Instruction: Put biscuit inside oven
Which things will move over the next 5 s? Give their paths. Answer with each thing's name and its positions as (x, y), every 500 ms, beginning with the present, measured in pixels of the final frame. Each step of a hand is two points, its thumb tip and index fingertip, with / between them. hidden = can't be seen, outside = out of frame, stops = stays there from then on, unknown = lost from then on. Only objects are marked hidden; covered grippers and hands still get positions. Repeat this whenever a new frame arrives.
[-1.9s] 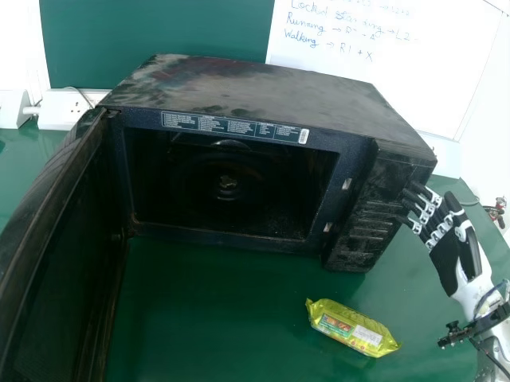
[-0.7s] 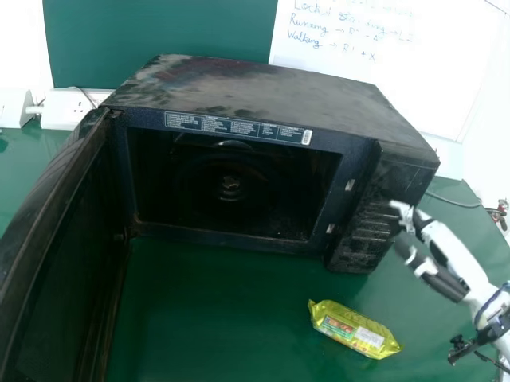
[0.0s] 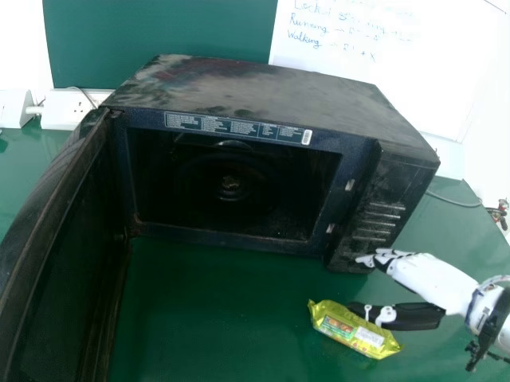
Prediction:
right robot hand: (349, 306)/(347, 262) (351, 340)/(350, 297) (352, 349)/(353, 309) (355, 340)/(360, 302) (359, 331)/(366, 296) (357, 328)/(366, 294) (351, 329)/(361, 296) (345, 329)/(354, 296) (339, 333)/(350, 302) stops

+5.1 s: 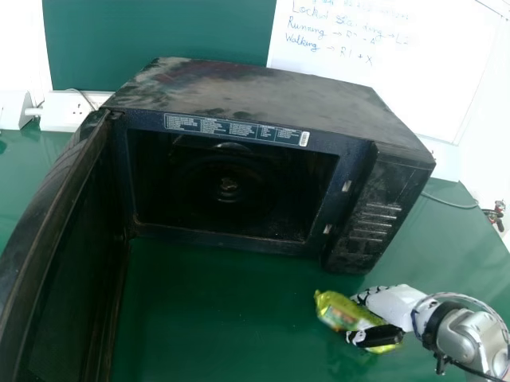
yellow-green biscuit packet: (357, 322) (351, 320) (357, 317) (356, 314) (351, 310) (350, 298) (333, 282) (306, 263) (279, 244) (257, 224) (248, 212)
right robot hand: (338, 333)/(350, 300) (332, 341)/(345, 298) (335, 323)/(351, 296) (339, 318)/(353, 293) (337, 313)/(353, 290) (331, 296)/(346, 273) (313, 281)/(326, 254) (289, 261)/(303, 234) (264, 240)/(280, 215) (243, 217)/(260, 195) (234, 203)/(252, 184)

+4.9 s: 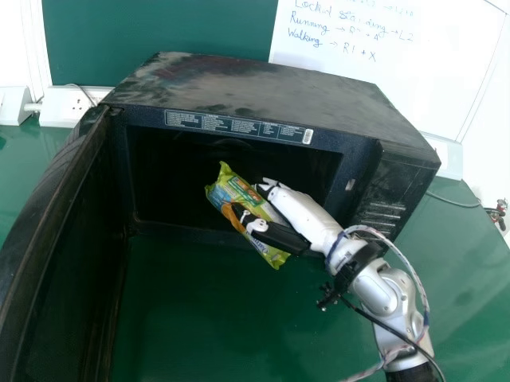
yellow-green biscuit packet: (248, 214) (249, 203) (250, 181) (252, 171) (249, 177) (244, 171) (243, 176) (241, 179) (239, 181) stops
right robot hand: (233, 206)/(252, 186) (234, 193)/(254, 177) (233, 168)/(254, 158) (235, 155)/(258, 149) (233, 162)/(255, 157) (226, 157)/(249, 150) (228, 162)/(249, 155) (225, 161)/(247, 151) (222, 159)/(245, 146) (218, 158)/(243, 142) (228, 156)/(253, 140)

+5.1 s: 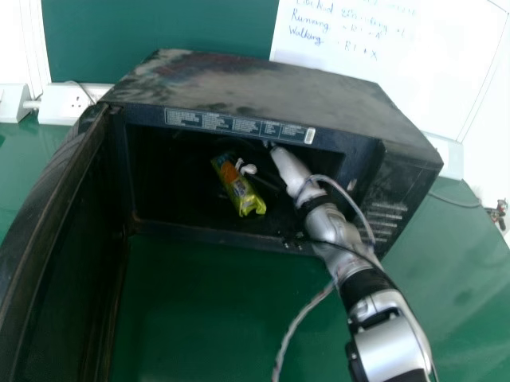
yellow-green biscuit packet: (239, 185) (249, 185) (247, 185) (244, 185) stops
black microwave oven door: (65, 272) (65, 272) (65, 272) (65, 272) (65, 272) (65, 272) (65, 272) (77, 273) (98, 275) (118, 277) (117, 277)
right robot hand: (230, 156)/(256, 139) (242, 167)/(269, 142) (251, 196)/(267, 158) (263, 212)/(274, 169) (291, 221)/(297, 171) (350, 221)/(337, 179) (439, 212)/(389, 187) (481, 203)/(415, 190) (486, 198)/(422, 191) (492, 192)/(430, 192) (483, 187)/(428, 189)
left robot hand: outside outside outside outside outside outside outside outside outside (20, 380)/(62, 326) (32, 380)/(80, 332)

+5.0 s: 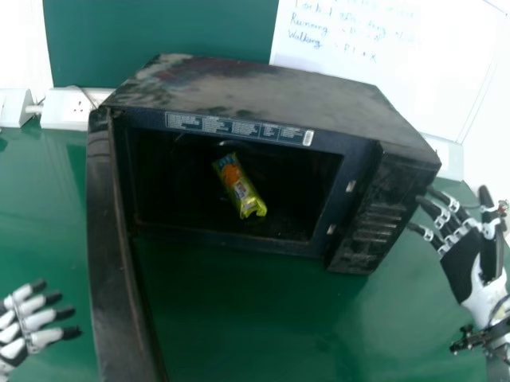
black microwave oven door: (117, 277) (116, 277) (125, 276) (155, 273) (192, 263) (215, 250) (232, 233) (242, 217) (242, 206) (240, 194) (238, 188)
right robot hand: (483, 187)/(428, 189) (473, 188)/(426, 189) (468, 187)/(423, 188) (461, 192)/(422, 188) (459, 196)/(422, 187) (460, 194)/(422, 187) (467, 190)/(421, 187) (478, 188)/(420, 187) (482, 189)/(421, 187) (476, 191)/(424, 187) (467, 192)/(426, 186)
left robot hand: (32, 380)/(80, 332) (44, 380)/(100, 326) (60, 380)/(112, 312) (82, 380)/(131, 297) (110, 380)/(156, 286) (133, 375)/(182, 277) (159, 363)/(213, 271) (189, 344)/(245, 263) (211, 325)/(264, 254) (226, 314)/(268, 252) (224, 312)/(258, 251)

